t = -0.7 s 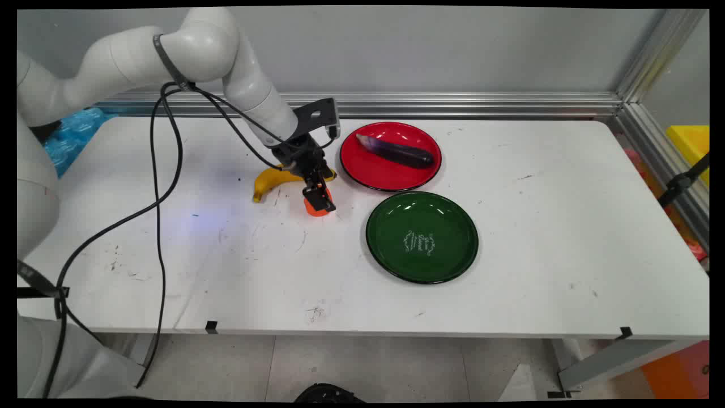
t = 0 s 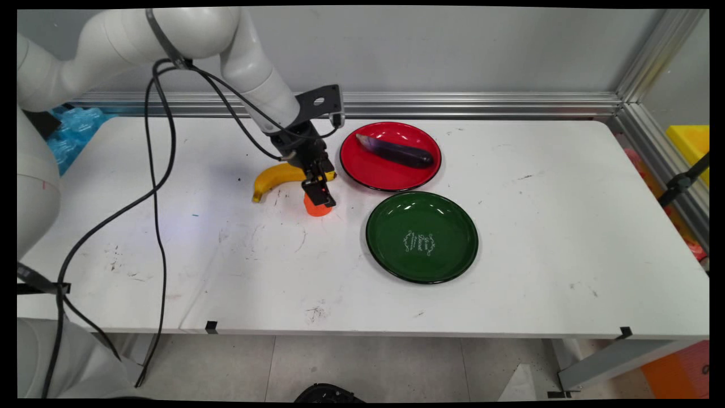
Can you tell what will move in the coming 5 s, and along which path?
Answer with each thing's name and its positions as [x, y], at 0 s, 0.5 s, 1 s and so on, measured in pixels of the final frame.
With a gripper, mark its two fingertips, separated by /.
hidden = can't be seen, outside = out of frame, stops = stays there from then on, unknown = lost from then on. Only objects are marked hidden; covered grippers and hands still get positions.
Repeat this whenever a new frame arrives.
purple eggplant: [397, 152] [397, 152] [397, 152] [397, 152] [397, 152] [397, 152] [397, 152] [396, 152] [394, 150] [391, 146] [380, 157]
robot gripper: [330, 206]/[334, 203] [321, 203]/[326, 199] [320, 195]/[326, 192] [365, 164]/[371, 159] [387, 155]/[393, 148] [396, 159]/[399, 148] [400, 164]/[402, 148] [401, 165]/[403, 148] [401, 161]/[403, 145] [402, 160]/[405, 142] [393, 171]/[396, 152]

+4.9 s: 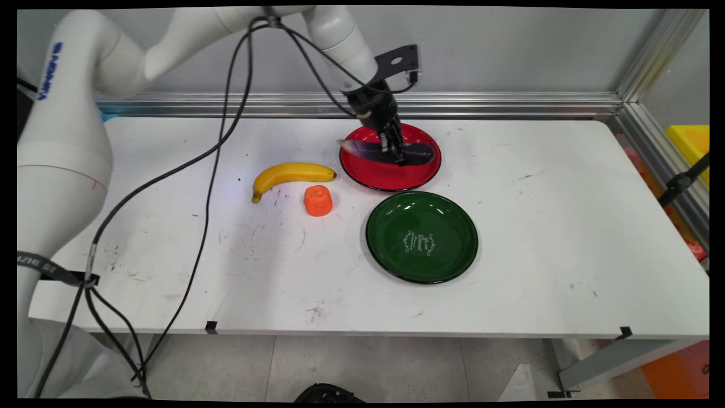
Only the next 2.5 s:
purple eggplant: [387, 152] [360, 173] [333, 194] [308, 213] [304, 216] [300, 219]
robot gripper: [400, 165]/[403, 146] [374, 187]/[377, 167] [347, 208]/[352, 189] [323, 228]/[327, 209] [318, 231]/[322, 211] [314, 233]/[318, 213]

